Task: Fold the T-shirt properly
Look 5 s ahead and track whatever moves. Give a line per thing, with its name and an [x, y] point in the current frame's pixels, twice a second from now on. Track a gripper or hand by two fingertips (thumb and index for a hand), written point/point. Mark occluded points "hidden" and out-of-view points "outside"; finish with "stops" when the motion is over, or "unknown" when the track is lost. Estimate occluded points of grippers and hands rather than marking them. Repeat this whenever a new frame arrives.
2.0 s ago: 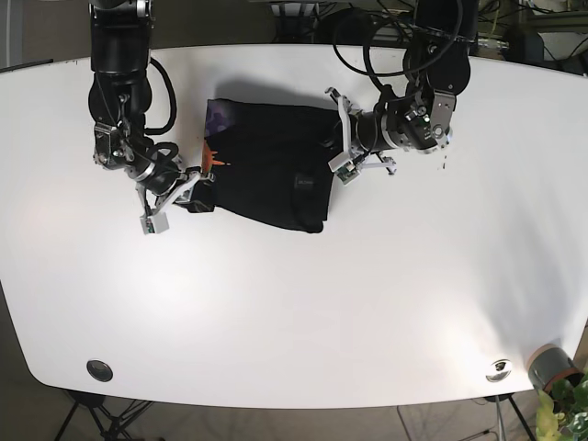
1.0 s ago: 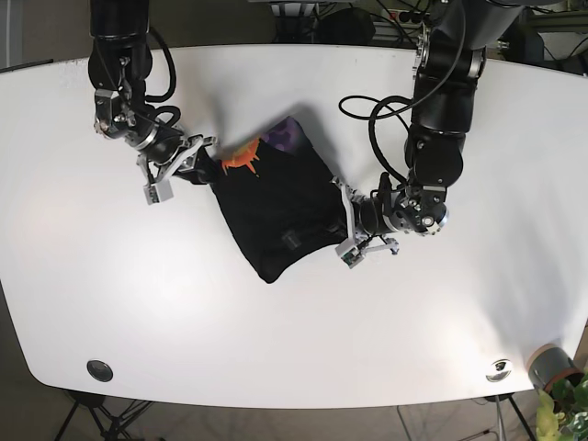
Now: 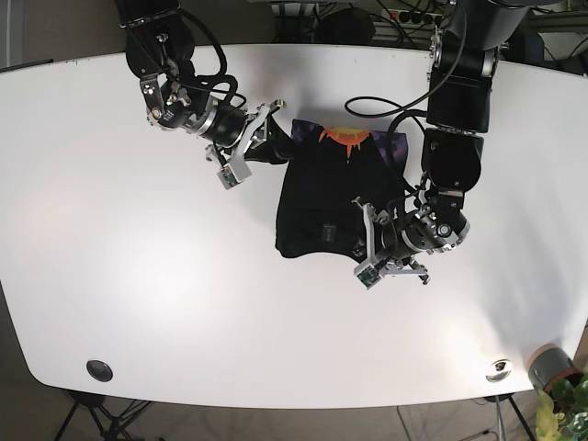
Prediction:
black printed T-shirt: [341, 192] [341, 192] [341, 192] [360, 202] [458, 198] [496, 187] [534, 177] [571, 167] stops
robot's left gripper: [363, 261]/[357, 254] [374, 272]/[338, 256] [352, 220]/[315, 210] [372, 190]/[338, 182] [463, 185]/[432, 180] [570, 165]/[543, 161] outside/[569, 158] [575, 187]/[547, 177] [561, 201]/[532, 189] [510, 220]/[477, 209] [433, 215]/[400, 202]
robot's right gripper: [291, 155]/[283, 160] [267, 163]/[260, 167] [255, 168]/[247, 172] [255, 168]/[248, 171] [255, 167]/[248, 170] [256, 167]/[248, 170] [243, 169]/[236, 172] [232, 169]/[224, 172] [235, 168]/[227, 171] [171, 205]/[141, 208] [91, 237]/[67, 227]

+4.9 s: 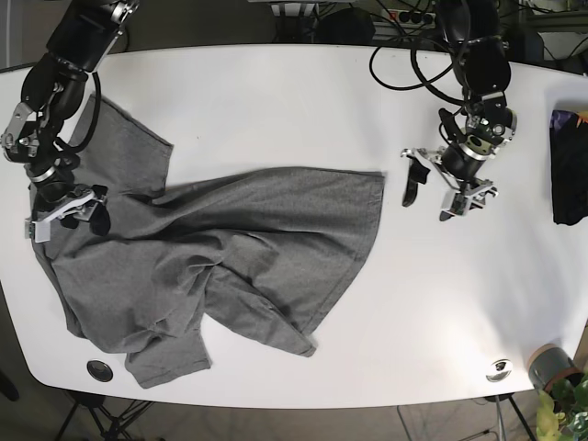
grey T-shirt: [189, 244] [189, 244] [189, 244] [189, 244] [189, 244] [189, 244] [188, 244] [187, 244] [211, 246] [235, 247] [262, 231]
robot's left gripper: [442, 219]/[409, 206] [405, 220]/[372, 208] [381, 216]/[348, 200] [382, 215]/[349, 200] [399, 218]/[365, 207] [400, 203]/[359, 191] [384, 201]/[345, 190] [348, 196]/[346, 196] [416, 223]/[414, 223] [441, 228]/[439, 227] [464, 179]/[462, 179]
robot's right gripper: [105, 235]/[79, 228] [47, 236]/[28, 220] [37, 217]/[22, 198] [63, 210]/[48, 192] [61, 203]/[60, 202] [60, 204]/[59, 203] [62, 204]/[61, 202] [62, 204]/[61, 202] [80, 222]/[78, 221] [110, 225]/[108, 224] [119, 173]/[117, 172]

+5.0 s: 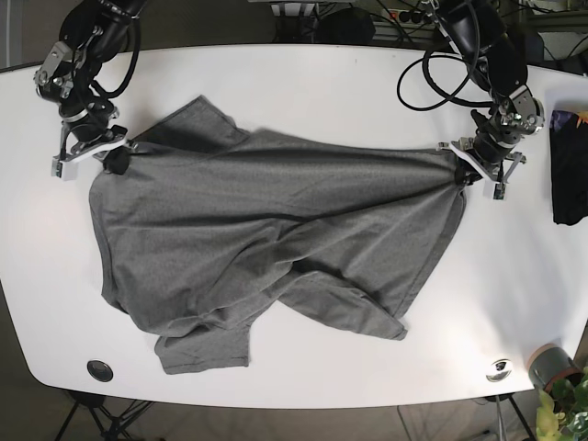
grey T-shirt: [262, 231] [268, 202] [271, 205] [262, 224] [261, 248] [269, 260] [276, 265] [278, 266] stops
robot's left gripper: [464, 179]/[462, 179] [467, 125]/[465, 125] [461, 172]/[459, 171] [448, 242]/[446, 241] [448, 308]/[447, 307] [468, 379]/[466, 379] [464, 328]/[463, 328] [469, 301]/[468, 301] [465, 293]/[463, 292] [458, 280]/[456, 279] [458, 275]/[457, 274]
robot's right gripper: [119, 173]/[117, 172] [124, 142]/[122, 141] [135, 159]/[133, 158] [128, 217]/[126, 216] [115, 274]/[114, 273] [104, 323]/[102, 321] [149, 255]/[125, 246] [186, 192]/[164, 183] [207, 164]/[186, 155] [237, 184]/[215, 176] [214, 192]/[209, 190]

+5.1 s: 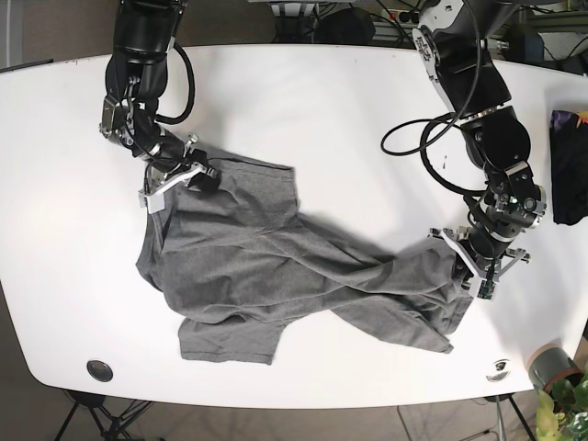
black printed T-shirt: [571, 167] [571, 167] [571, 167] [570, 168] [571, 186] [578, 205] [586, 197] hidden hidden hidden hidden
grey T-shirt: [280, 266] [280, 264] [277, 239] [278, 235] [279, 233] [277, 236] [273, 254] [275, 291] [276, 328] [319, 325] [345, 323]
human hand: outside outside outside outside [586, 235]/[580, 241] [585, 261]/[578, 266] outside outside outside outside outside
robot's left gripper: [459, 279]/[457, 278] [463, 268]/[461, 267] [459, 216]/[457, 216] [456, 194]/[454, 193] [456, 195]/[454, 194] [460, 218]/[458, 217] [465, 293]/[463, 293] [476, 364]/[474, 364] outside outside [469, 385]/[467, 384]
robot's right gripper: [213, 187]/[212, 187] [202, 177]/[201, 177] [163, 140]/[161, 139] [170, 132]/[168, 132] [174, 121]/[173, 121] [165, 172]/[163, 171] [145, 252]/[144, 251] [115, 335]/[113, 334] [83, 437]/[81, 436] outside [99, 346]/[98, 346]

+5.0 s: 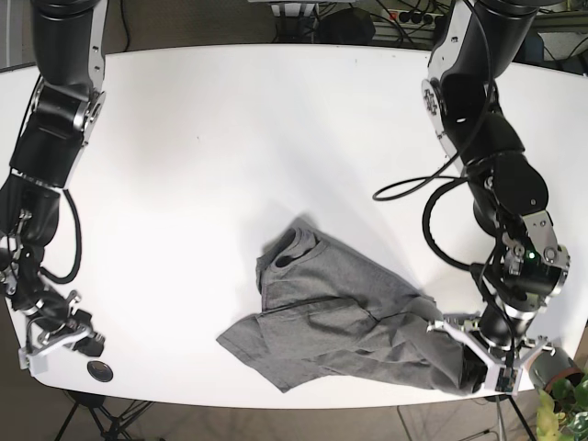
grey T-shirt: [345, 323] [353, 321] [360, 317] [366, 311] [366, 311] [366, 311] [348, 297] [308, 269] [290, 250] stops
robot's left gripper: [469, 385]/[467, 384] [494, 289]/[492, 288] [511, 246]/[509, 245] [509, 225]/[508, 224] [509, 226]/[507, 225] [509, 226]/[507, 225] [508, 227]/[507, 227] [496, 243]/[495, 242] [506, 250]/[505, 250] stops
robot's right gripper: [99, 346]/[98, 346] [189, 301]/[163, 293] [252, 276]/[225, 271] [290, 276]/[262, 272] [301, 270]/[273, 267] [295, 259]/[287, 258] [260, 268]/[258, 268] [152, 229]/[150, 229] [158, 196]/[148, 194] [172, 208]/[146, 201] [175, 217]/[152, 209]

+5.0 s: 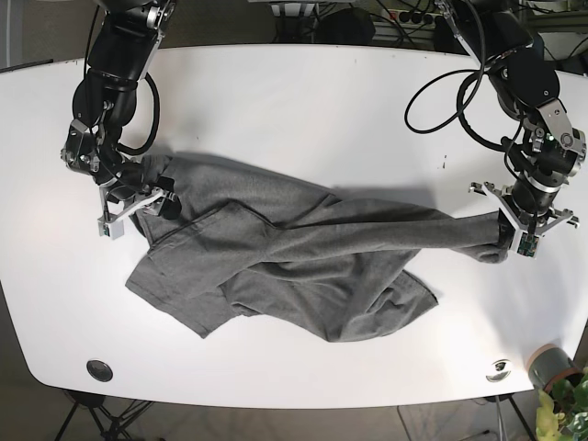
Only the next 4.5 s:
grey T-shirt: [291, 250] [291, 248] [284, 243] [275, 274] [267, 305] [248, 372] [246, 393] [279, 346] [276, 277] [273, 252]
robot's left gripper: [506, 248]/[504, 247] [501, 239]/[499, 239] [500, 239]/[499, 238] [451, 296]/[450, 295] [433, 376]/[431, 376] outside outside [504, 411]/[502, 411] [486, 275]/[484, 275] [495, 207]/[493, 206]
robot's right gripper: [175, 217]/[152, 209] [160, 214]/[158, 213] [151, 187]/[149, 187] [133, 226]/[131, 226] [121, 312]/[120, 312] [93, 415]/[91, 415] outside [61, 341]/[59, 340] [83, 234]/[82, 234] [94, 172]/[92, 172]

